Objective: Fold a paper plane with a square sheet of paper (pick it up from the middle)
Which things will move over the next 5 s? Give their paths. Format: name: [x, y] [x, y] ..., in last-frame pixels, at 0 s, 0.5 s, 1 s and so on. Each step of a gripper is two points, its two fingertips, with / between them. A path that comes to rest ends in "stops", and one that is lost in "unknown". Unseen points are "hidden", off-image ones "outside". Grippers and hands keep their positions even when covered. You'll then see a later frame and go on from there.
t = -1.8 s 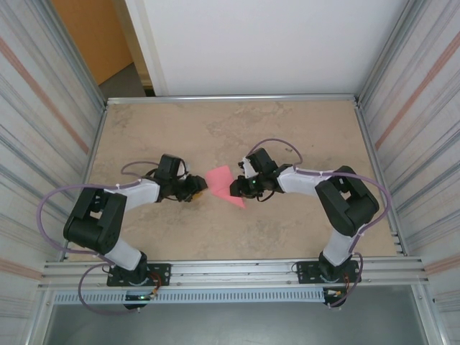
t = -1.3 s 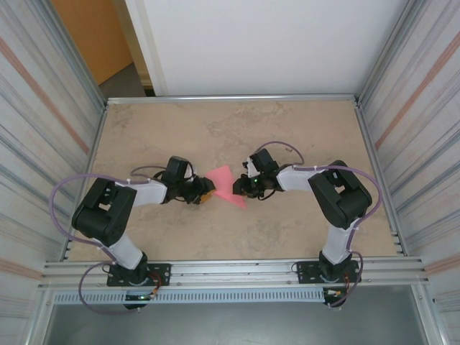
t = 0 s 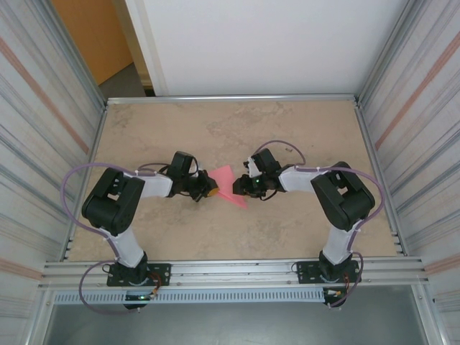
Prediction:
robot's left gripper: [219, 189]/[219, 189] [219, 185]/[219, 185] [218, 186]/[218, 186] [219, 186]/[219, 186] [219, 186]/[220, 185] [208, 180]/[213, 174] [215, 187]/[220, 181] [218, 188]/[225, 183] [218, 191]/[227, 185] stops

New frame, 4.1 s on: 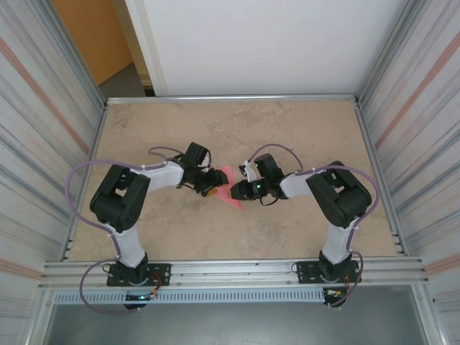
robot's left gripper: [217, 191]/[227, 185] [217, 191]/[228, 185] [217, 191]/[228, 185] [219, 182]/[229, 177] [229, 176]/[232, 174] [230, 181]/[231, 180] stops
robot's right gripper: [229, 195]/[233, 195] [232, 195]/[235, 195] [234, 195]/[235, 195] [235, 194]/[236, 195] [235, 194]/[236, 194] [235, 194]/[236, 194] [234, 193]/[237, 194] [240, 194]/[245, 195] stops

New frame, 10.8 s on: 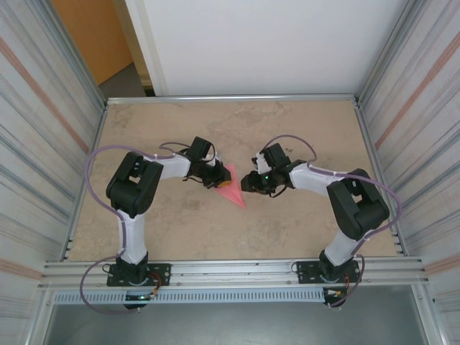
robot's left gripper: [230, 183]/[232, 182] [230, 183]/[232, 182] [230, 183]/[232, 182] [230, 183]/[232, 182] [229, 184]/[231, 183] [229, 184]/[231, 183] [229, 184]/[231, 183] [231, 181]/[233, 181] [231, 186]/[233, 186] [223, 172]/[225, 171] [206, 158]/[209, 157]
robot's right gripper: [241, 189]/[248, 190] [231, 194]/[234, 194] [231, 197]/[235, 198] [232, 198]/[235, 199] [238, 204]/[241, 205] [245, 198]/[248, 199] [236, 197]/[237, 197] [238, 199]/[238, 199] [238, 199]/[238, 199] [239, 196]/[240, 196] [238, 194]/[241, 195]

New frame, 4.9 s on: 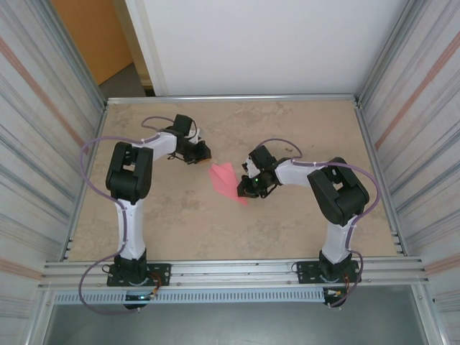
pink folded paper: [226, 182] [227, 181] [228, 178] [226, 163] [224, 151] [222, 145] [225, 138] [220, 142] [208, 153] [196, 164] [195, 167]
robot's left gripper: [208, 159]/[210, 158] [197, 155]/[205, 151] [196, 176]/[204, 170] [202, 165]/[209, 160] [219, 155]/[223, 151] [226, 151]/[229, 149] [229, 150]/[229, 149] [222, 156]/[223, 155] [203, 164]/[204, 164] [195, 177]/[196, 177] [198, 178]/[201, 180]
robot's right gripper: [239, 195]/[240, 195] [237, 172]/[244, 173] [231, 174]/[236, 174] [232, 163]/[232, 163] [231, 144]/[231, 144] [228, 137]/[229, 137] [231, 135]/[232, 138] [249, 137]/[254, 141] [266, 152]/[274, 156] [273, 157]/[282, 161] [273, 156]/[282, 161]

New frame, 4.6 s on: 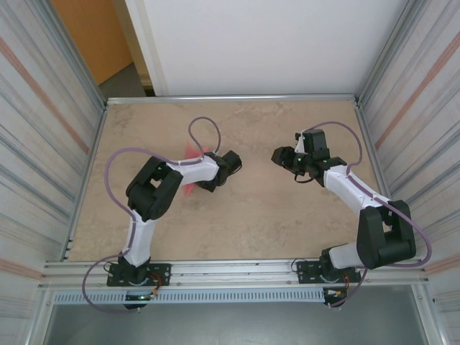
pink folded paper: [193, 166] [195, 168] [197, 170] [193, 170] [189, 170] [189, 171] [197, 168] [213, 167] [220, 168] stops
robot's left gripper: [195, 178]/[197, 179] [199, 178]/[204, 181] [216, 176]/[225, 180] [202, 175]/[214, 175] [157, 193]/[167, 184] [158, 196]/[167, 186] [163, 194]/[173, 185] [191, 184]/[201, 179] [219, 184]/[224, 182] [222, 183]/[223, 182] [217, 180]/[219, 180]
robot's right gripper: [273, 157]/[282, 161] [274, 156]/[282, 161] [274, 155]/[282, 160] [260, 159]/[271, 163] [196, 174]/[206, 169] [179, 177]/[187, 172] [191, 173]/[192, 173] [218, 164]/[218, 164] [231, 170]/[232, 170] [226, 172]/[227, 173] [222, 171]/[223, 171]

